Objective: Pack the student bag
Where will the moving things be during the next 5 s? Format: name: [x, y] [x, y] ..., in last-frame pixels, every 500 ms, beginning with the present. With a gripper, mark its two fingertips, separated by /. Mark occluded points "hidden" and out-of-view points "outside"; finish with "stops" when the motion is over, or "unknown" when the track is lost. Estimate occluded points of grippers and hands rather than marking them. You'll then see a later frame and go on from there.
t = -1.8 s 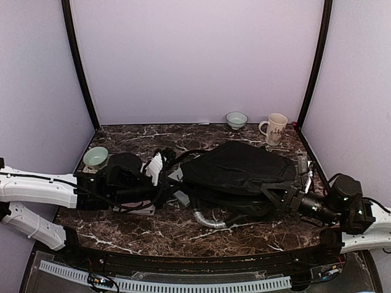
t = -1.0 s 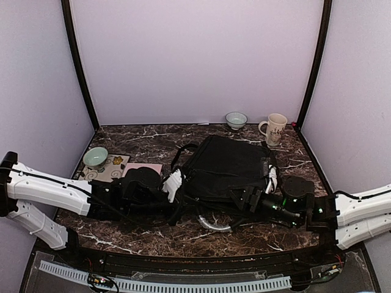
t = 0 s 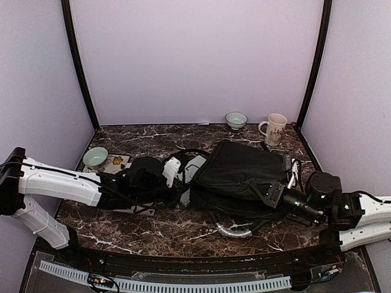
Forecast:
black backpack: [241, 182] [248, 183] [259, 179] [260, 179] [260, 179] [260, 179] [260, 179] [263, 179] [265, 179] [260, 179] [254, 179]
pink book: [139, 188] [139, 188] [138, 188] [137, 184] [142, 180] [154, 181] [168, 185] [182, 196] [198, 207] [211, 209] [220, 207]
left gripper: [190, 186]/[189, 189] [180, 189]/[177, 195] [140, 204]/[138, 213] [130, 202]/[130, 210] [134, 199]/[134, 207] [141, 200]/[143, 208] [147, 206]/[149, 213] [157, 217]/[160, 224] [170, 227]/[173, 233] [184, 227]/[186, 233] [195, 223]/[197, 229]
right gripper: [251, 184]/[252, 187] [252, 185]/[253, 188] [254, 181]/[255, 184] [257, 181]/[258, 184] [257, 181]/[258, 184] [258, 181]/[258, 184] [258, 181]/[259, 184] [262, 180]/[263, 184] [260, 183]/[261, 186] [253, 185]/[253, 188] [246, 186]/[246, 189]

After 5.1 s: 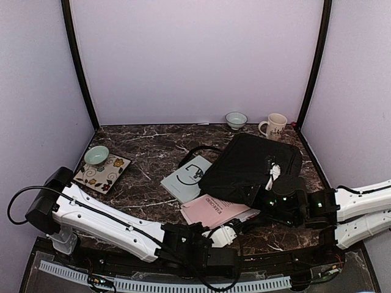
black backpack: [252, 179] [251, 180] [252, 181] [252, 181] [253, 181] [257, 181] [257, 182] [257, 183] [259, 185] [258, 188] [256, 190]
pink book: [222, 206] [225, 204] [227, 205] [228, 204] [234, 200] [246, 192] hidden [250, 187] [253, 188] [257, 189] hidden
left gripper: [198, 222]/[200, 228] [200, 218]/[203, 227] [202, 217]/[205, 228] [200, 216]/[204, 226] [224, 211]/[226, 217] [238, 203]/[241, 208] [233, 196]/[235, 203] [213, 187]/[212, 199] [181, 178]/[178, 193] [155, 172]/[152, 188] [164, 183]/[162, 192]
right gripper: [244, 187]/[244, 190] [243, 187]/[243, 190] [245, 187]/[246, 190] [246, 188]/[246, 191] [247, 187]/[247, 191] [253, 185]/[253, 188] [254, 185]/[255, 188] [256, 186]/[257, 189] [258, 187]/[258, 191] [239, 195]/[240, 199] [223, 202]/[225, 207]

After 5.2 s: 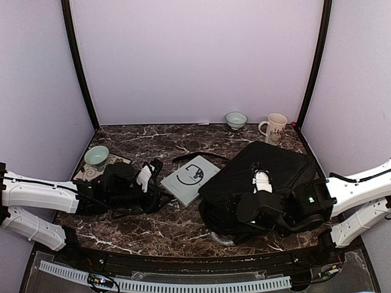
black backpack: [257, 190] [261, 189] [261, 183] stops
pale grey book with G logo: [192, 180] [192, 180] [192, 180] [192, 180] [192, 180] [192, 180] [192, 180] [188, 182] [177, 197] [175, 195] [181, 196]
left gripper: [173, 195]/[172, 198] [230, 210]/[224, 224] [240, 184]/[238, 191] [232, 168]/[231, 173] [207, 164]/[205, 171] [182, 160]/[179, 170] [175, 170]/[173, 177] [174, 190]/[173, 194] [174, 214]/[172, 218] [170, 206]/[169, 210] [169, 198]/[167, 201]
right gripper: [230, 201]/[231, 208] [236, 198]/[237, 203] [225, 215]/[226, 219] [213, 219]/[215, 224] [201, 212]/[203, 217] [188, 205]/[190, 211] [182, 198]/[184, 204] [184, 194]/[185, 199] [186, 202]/[188, 205] [182, 207]/[184, 210] [178, 214]/[182, 218]

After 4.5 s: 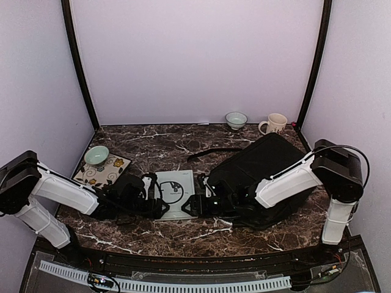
pale grey book with G logo: [175, 195] [181, 196] [181, 198] [180, 201] [178, 201] [181, 201] [183, 196] [210, 172] [230, 165] [247, 163] [254, 161]
left gripper: [170, 206]/[169, 209] [169, 197]/[167, 201] [170, 204]/[169, 208] [171, 212]/[170, 215] [173, 218]/[172, 221] [177, 221]/[176, 225] [179, 222]/[178, 226] [190, 224]/[188, 227] [211, 222]/[209, 226] [235, 219]/[235, 224] [243, 210]/[243, 216]
right gripper: [181, 207]/[183, 211] [178, 214]/[181, 218] [183, 212]/[186, 216] [187, 211]/[190, 214] [188, 205]/[191, 211] [180, 214]/[186, 219] [187, 211]/[192, 213] [213, 194]/[218, 194] [230, 188]/[236, 187] [245, 186]/[251, 185] [252, 184]/[258, 183]

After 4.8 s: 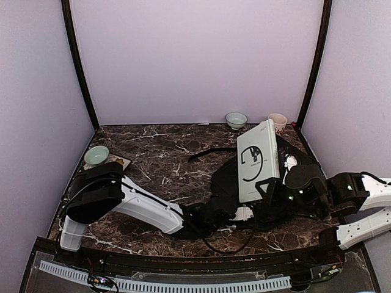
black backpack: [261, 181] [243, 179] [219, 176] [174, 173] [195, 168] [210, 156] [213, 159] [213, 163] [206, 168] [197, 172] [199, 171]
pink book: hidden hidden [215, 178] [171, 173] [192, 172] [203, 160] hidden hidden [198, 171] [190, 178] [192, 177]
pale grey book with G logo: [258, 162] [246, 159] [233, 158] [221, 174] [223, 185] [220, 203] [210, 196] [211, 187] [206, 180] [197, 179] [201, 181]
left gripper: [252, 217]/[252, 223] [224, 197]/[224, 201] [192, 177]/[192, 181] [159, 170]/[158, 174] [187, 174]/[186, 177] [198, 159]/[197, 162] [197, 158]/[196, 162] [199, 159]/[198, 162] [199, 163]/[197, 167] [198, 168]/[197, 171] [201, 164]/[199, 167]
right gripper: [255, 184]/[261, 184] [246, 183]/[252, 182] [237, 185]/[242, 184] [229, 199]/[234, 198] [234, 209]/[239, 208] [232, 223]/[236, 223] [220, 211]/[223, 213] [216, 198]/[219, 200] [209, 188]/[212, 191] [199, 181]/[202, 185] [209, 182]/[213, 188]

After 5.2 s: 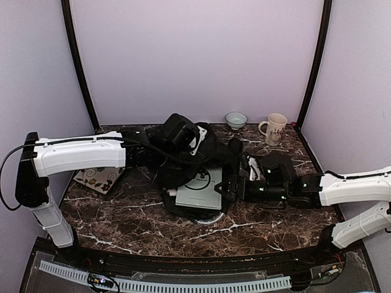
left gripper: [200, 162]/[199, 166] [200, 161]/[199, 165] [200, 161]/[199, 165] [201, 163]/[200, 166] [202, 164]/[201, 168] [193, 172]/[190, 178] [180, 183]/[176, 191] [168, 194]/[162, 205] [167, 204]/[162, 214] [173, 205]/[171, 211] [176, 209]/[174, 214]
right gripper: [214, 187]/[218, 192] [206, 211]/[208, 217] [202, 203]/[205, 206] [203, 203]/[206, 207] [203, 204]/[206, 208] [209, 210]/[212, 214] [216, 217]/[219, 221] [222, 225]/[226, 228] [222, 227]/[225, 230] stops

